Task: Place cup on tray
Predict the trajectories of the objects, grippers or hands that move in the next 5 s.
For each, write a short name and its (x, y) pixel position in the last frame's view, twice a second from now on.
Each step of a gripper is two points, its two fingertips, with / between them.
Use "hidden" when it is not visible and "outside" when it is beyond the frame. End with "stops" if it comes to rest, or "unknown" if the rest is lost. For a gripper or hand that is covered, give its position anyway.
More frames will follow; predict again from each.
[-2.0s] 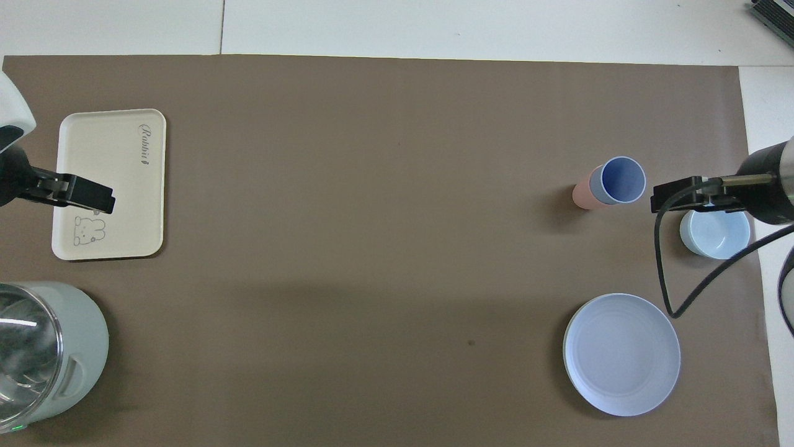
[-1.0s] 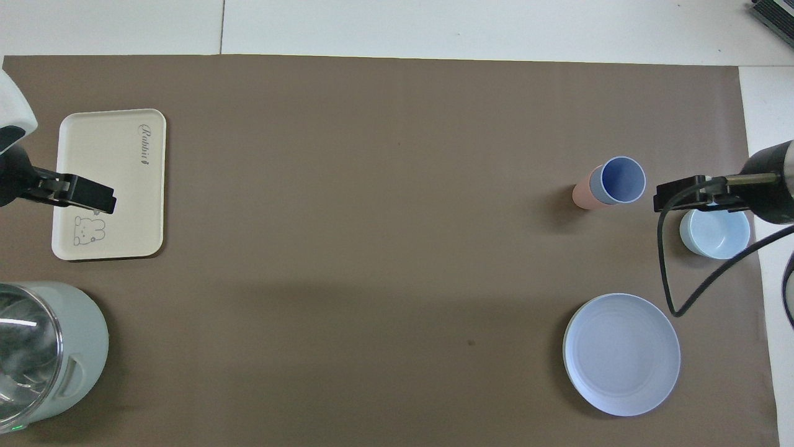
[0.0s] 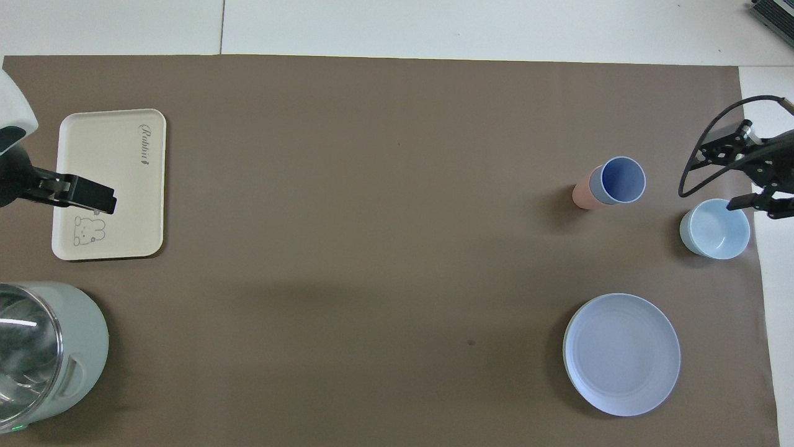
blue cup: (613, 184) (613, 184) (613, 184) (613, 184) (613, 184) (612, 184) (605, 179) (602, 175) (544, 169) (468, 176) (419, 184)
pink cup: (600, 187) (600, 187) (600, 187) (600, 187) (600, 187) (599, 187) (593, 183) (589, 179) (534, 173) (463, 180) (419, 188)
robot's left gripper: (108, 204)/(39, 194) (108, 205)/(39, 195) (109, 205)/(40, 195) (110, 205)/(41, 195) (115, 206)/(47, 196) (116, 208)/(48, 198) (117, 211)/(49, 201) (118, 213)/(50, 203) (148, 191)/(82, 194) (305, 173)/(246, 199) (380, 193)/(321, 223)
robot's right gripper: (729, 202)/(691, 165) (694, 185)/(673, 146) (661, 186)/(650, 149) (629, 190)/(620, 154) (608, 205)/(601, 169) (597, 210)/(592, 174) (583, 205)/(581, 170) (581, 202)/(579, 168) (524, 199)/(518, 160) (450, 209)/(444, 167) (422, 221)/(416, 177)

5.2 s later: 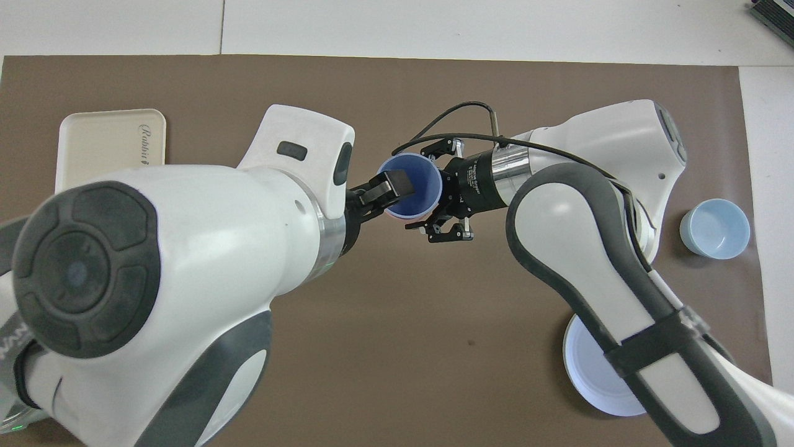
blue cup: (409, 186) (392, 184) (387, 181) (380, 179) (369, 178) (316, 164) (140, 144) (85, 178) (101, 192) (104, 198) (100, 201)
pink cup: (409, 190) (393, 189) (389, 187) (388, 188) (388, 190) (415, 175) (501, 160) (571, 165) (608, 176) (614, 180) (613, 184)
robot's left gripper: (393, 191)/(335, 223) (387, 178)/(342, 204) (368, 178)/(346, 190) (358, 186)/(354, 188) (341, 191)/(338, 193) (293, 180)/(289, 182) (65, 155)/(62, 157) (46, 182)/(43, 183) (72, 191)/(69, 192) (75, 198)/(73, 198) (71, 200)/(69, 200)
robot's right gripper: (409, 223)/(405, 179) (388, 219)/(388, 174) (386, 221)/(386, 176) (388, 217)/(388, 173) (384, 220)/(384, 176) (405, 205)/(408, 161) (492, 188)/(498, 149) (557, 189)/(564, 155) (595, 198)/(601, 165) (598, 202)/(604, 169) (600, 208)/(605, 171)

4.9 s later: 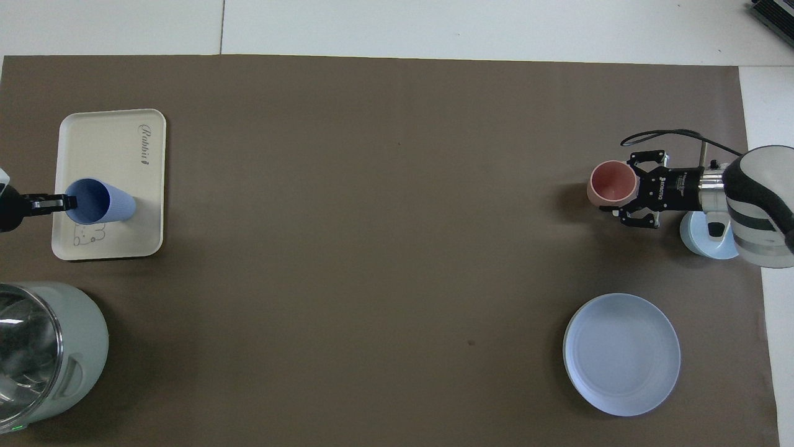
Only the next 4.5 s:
robot's left gripper: (70, 200)/(68, 201) (78, 190)/(43, 190) (78, 199)/(20, 189) (137, 220)/(75, 212) (111, 211)/(43, 202) (118, 218)/(49, 208) (111, 217)/(41, 207) (99, 216)/(30, 207) (97, 211)/(29, 201) (100, 210)/(33, 200)
robot's right gripper: (600, 207)/(605, 171) (609, 205)/(616, 161) (633, 214)/(633, 169) (638, 215)/(625, 170) (626, 216)/(601, 176) (603, 212)/(559, 190) (647, 204)/(590, 193) (721, 186)/(652, 179) (728, 203)/(659, 198) (731, 200)/(661, 203)

